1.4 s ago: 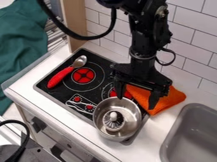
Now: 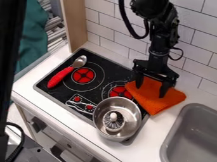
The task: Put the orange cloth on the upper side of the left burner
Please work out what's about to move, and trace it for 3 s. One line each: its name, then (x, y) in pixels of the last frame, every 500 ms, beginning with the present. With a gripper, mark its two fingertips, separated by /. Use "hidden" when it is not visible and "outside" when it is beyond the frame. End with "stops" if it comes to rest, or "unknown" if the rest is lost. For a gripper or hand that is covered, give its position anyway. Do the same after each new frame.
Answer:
orange cloth: (155, 95) (153, 92) (150, 90) (145, 87) (131, 81) (117, 75) (103, 70)
black gripper: (138, 88)/(161, 97) (135, 87)/(157, 96) (132, 86)/(154, 94) (127, 84)/(148, 91) (113, 78)/(134, 84) (100, 71)/(120, 77) (86, 65)/(106, 71)

